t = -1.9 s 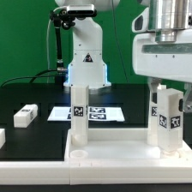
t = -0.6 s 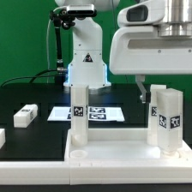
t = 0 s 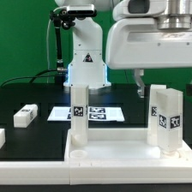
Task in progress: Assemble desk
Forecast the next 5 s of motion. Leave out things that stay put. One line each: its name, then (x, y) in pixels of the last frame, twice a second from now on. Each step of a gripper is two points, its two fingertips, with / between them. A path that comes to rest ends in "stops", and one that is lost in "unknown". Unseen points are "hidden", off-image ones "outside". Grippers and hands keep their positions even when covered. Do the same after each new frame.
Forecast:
white desk leg: (170, 122) (170, 122) (173, 122) (173, 122) (173, 122) (176, 122) (178, 123) (178, 123) (176, 123) (173, 123) (171, 123)
gripper: (149, 95)/(187, 94) (154, 101)/outside (163, 107)/(187, 106) (166, 106)/(184, 107) (167, 106)/(181, 109) (178, 106)/(185, 110) (162, 105)/outside (166, 107)/outside (149, 112)/(188, 112) (160, 111)/(178, 113) (167, 112)/(179, 115)

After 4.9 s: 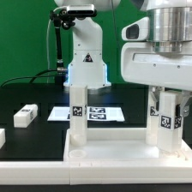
white desk leg: (170, 122) (173, 123) (176, 124) (177, 124) (176, 124) (171, 124) (171, 125) (172, 125) (172, 125) stops
gripper: (165, 111)/(179, 115) (177, 112)/(181, 116) (171, 109)/outside (166, 111)/outside (162, 108)/outside (162, 109)/(180, 111) (163, 108)/(171, 112) (164, 108)/(169, 113) (162, 106)/(190, 111) (156, 109)/outside (164, 113)/(190, 113)

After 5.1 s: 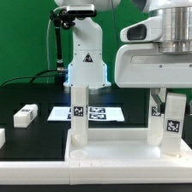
gripper: (167, 113)/(185, 113) (170, 112)/(183, 116) (178, 112)/(182, 117) (160, 114)/(189, 119) (155, 116)/(190, 118) (159, 111)/outside (163, 112)/(179, 114) (167, 111)/(171, 115) (166, 110)/(172, 117) (168, 109)/outside (154, 112)/outside

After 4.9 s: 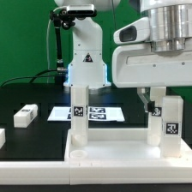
white desk leg: (171, 127) (171, 127) (171, 127) (172, 127) (172, 127) (172, 127) (172, 127) (172, 127) (168, 127) (162, 127) (157, 126)
white desk top: (130, 148) (130, 148) (130, 148) (130, 148) (130, 148) (130, 148) (130, 148) (130, 148) (127, 147) (120, 146) (113, 145)
gripper: (156, 111)/outside (159, 113)/(190, 112) (163, 112)/(179, 113) (167, 111)/(172, 114) (166, 110)/(172, 115) (159, 110)/(189, 113) (155, 113)/outside (166, 115)/(183, 116) (167, 114)/(181, 117) (176, 113)/(178, 118) (175, 115)/(173, 120)

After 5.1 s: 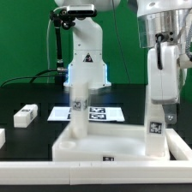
gripper: (175, 115)/(173, 120) (176, 91)/(178, 97) (170, 73)/(173, 75) (155, 71)/(161, 70) (101, 69)/(117, 65) (94, 75)/(121, 71) (32, 77)/(64, 73) (19, 76)/(51, 73) (7, 89)/(37, 85) (3, 97)/(31, 92) (2, 107)/(27, 104)

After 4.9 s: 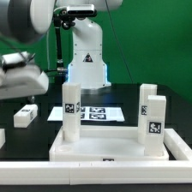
white desk leg: (26, 116) (26, 116) (26, 116) (25, 114) (25, 112) (26, 99) (25, 84) (19, 83) (20, 80) (67, 89) (56, 91)
gripper: (1, 105)/(27, 102) (2, 109)/(27, 107) (8, 115)/(32, 115) (14, 115)/(25, 115) (14, 115)/(25, 115) (16, 98)/(27, 97) (17, 80)/(29, 79) (8, 72)/(23, 70) (0, 64)/(17, 63) (55, 70)/(73, 69) (46, 70)/(64, 70)

